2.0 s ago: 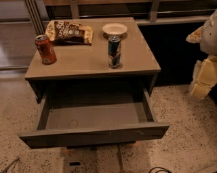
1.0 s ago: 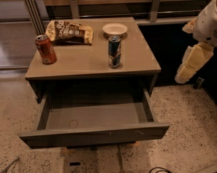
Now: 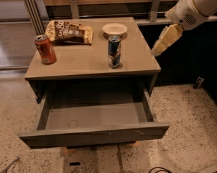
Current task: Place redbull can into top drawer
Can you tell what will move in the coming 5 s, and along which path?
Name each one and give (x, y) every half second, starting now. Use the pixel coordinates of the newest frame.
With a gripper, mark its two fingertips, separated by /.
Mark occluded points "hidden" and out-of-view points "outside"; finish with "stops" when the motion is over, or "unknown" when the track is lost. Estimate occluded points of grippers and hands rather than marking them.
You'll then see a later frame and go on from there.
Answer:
robot gripper: (154, 54)/(165, 14) (147, 54)/(160, 20) (134, 52)/(145, 22) (124, 52)/(133, 22) (116, 55)/(125, 23) (113, 56)/(121, 25) (110, 57)/(117, 27) (107, 52)/(112, 34) (106, 50)/(110, 38) (107, 50)/(110, 38) (108, 51)/(111, 40)

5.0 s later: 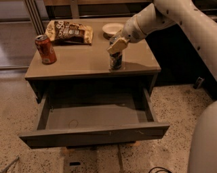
blue and silver Red Bull can: (116, 53) (117, 60) (116, 69) (113, 78) (109, 91) (109, 101) (108, 106) (108, 108) stops
robot gripper: (108, 51)/(111, 40) (110, 58)/(112, 47) (108, 68)/(110, 56) (105, 78)/(107, 66) (102, 92)/(103, 81) (102, 103)/(103, 91) (103, 108)/(103, 97) (102, 110)/(102, 99) stops

